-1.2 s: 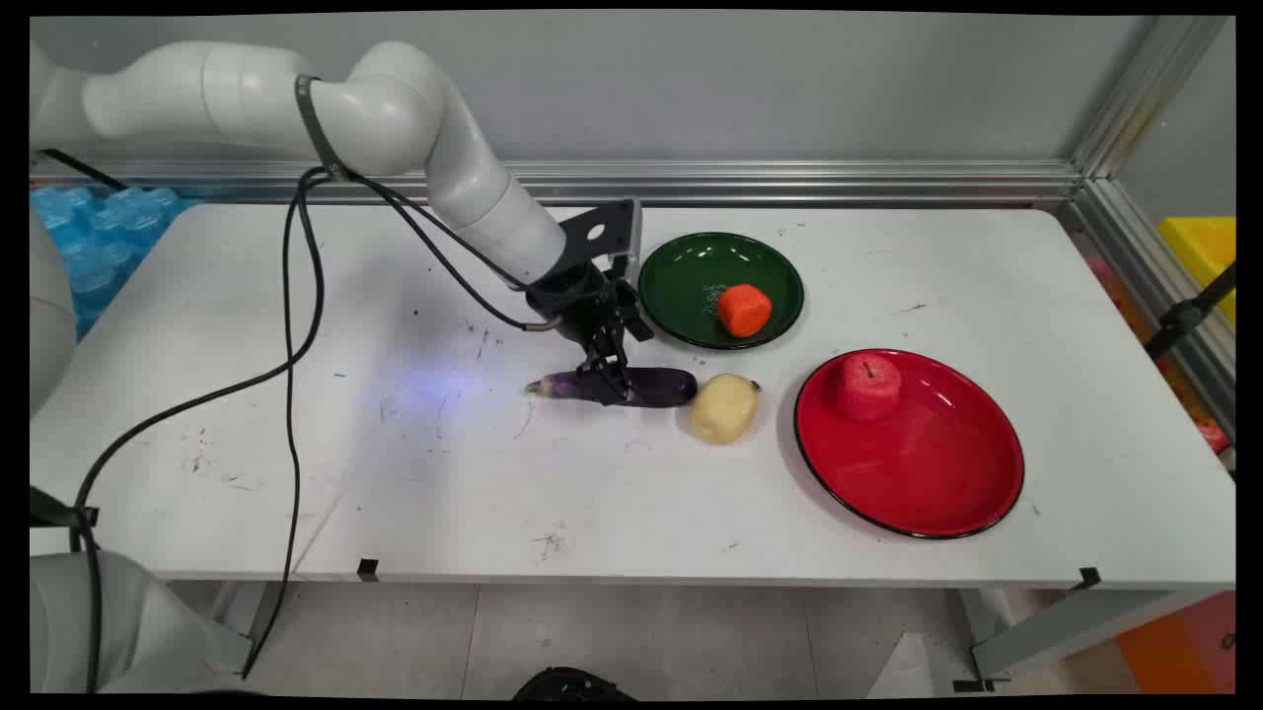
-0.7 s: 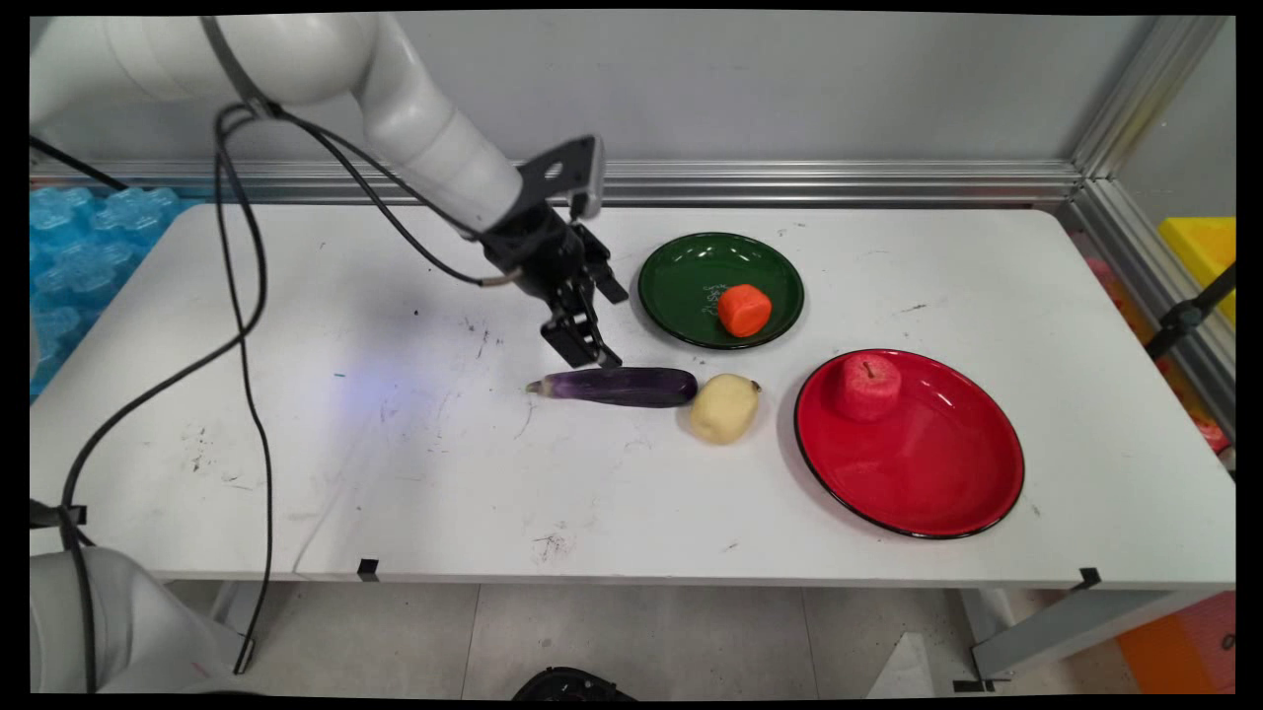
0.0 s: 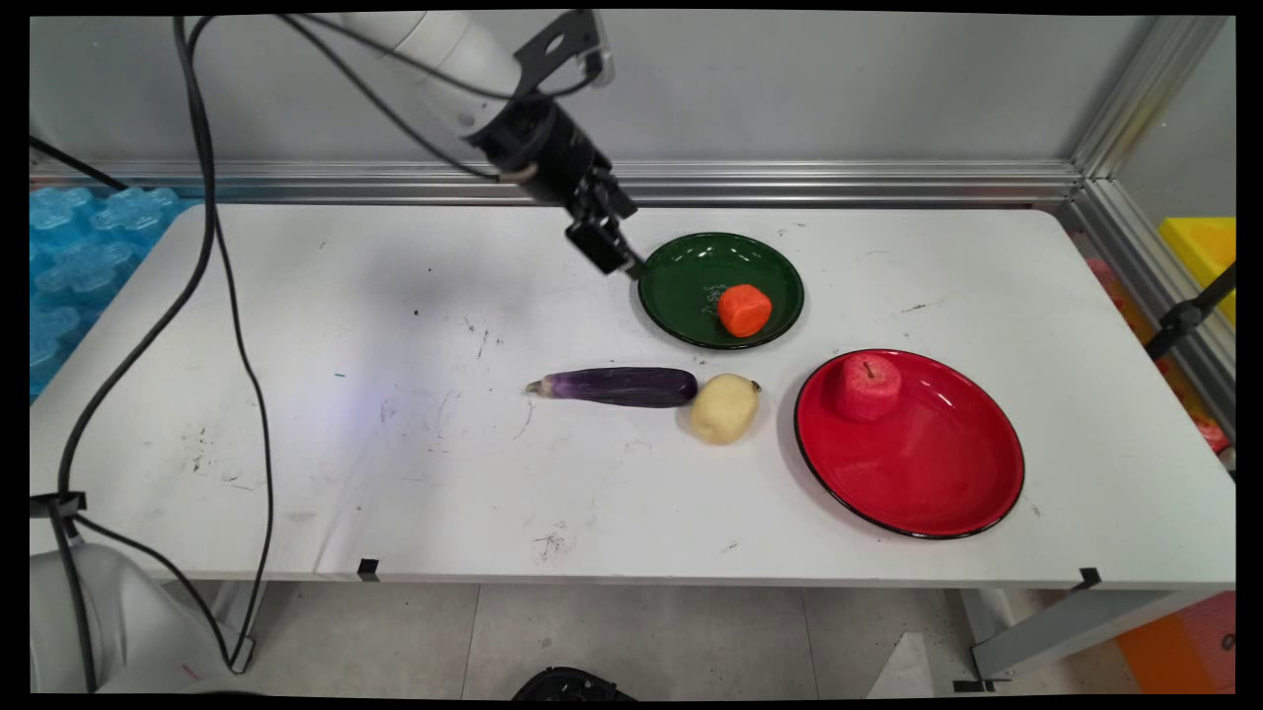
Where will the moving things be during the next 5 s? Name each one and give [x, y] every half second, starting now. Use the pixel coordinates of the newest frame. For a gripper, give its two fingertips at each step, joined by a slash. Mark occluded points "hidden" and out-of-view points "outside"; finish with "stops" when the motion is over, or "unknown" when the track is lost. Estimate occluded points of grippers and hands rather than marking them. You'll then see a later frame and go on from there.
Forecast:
orange carrot chunk: [744, 310] [744, 310] [744, 310] [744, 310] [744, 310] [744, 308] [744, 300] [736, 276] [705, 267] [654, 301] [616, 356]
black robot gripper: [641, 272]/[631, 211] [690, 232]/[670, 177] [732, 236]/[710, 191] [755, 266]/[736, 222] [759, 303]/[743, 259] [758, 317]/[745, 278] [756, 314]/[745, 282] [747, 292]/[736, 260] [714, 284]/[705, 249] [660, 322]/[655, 282] [620, 378]/[619, 335]

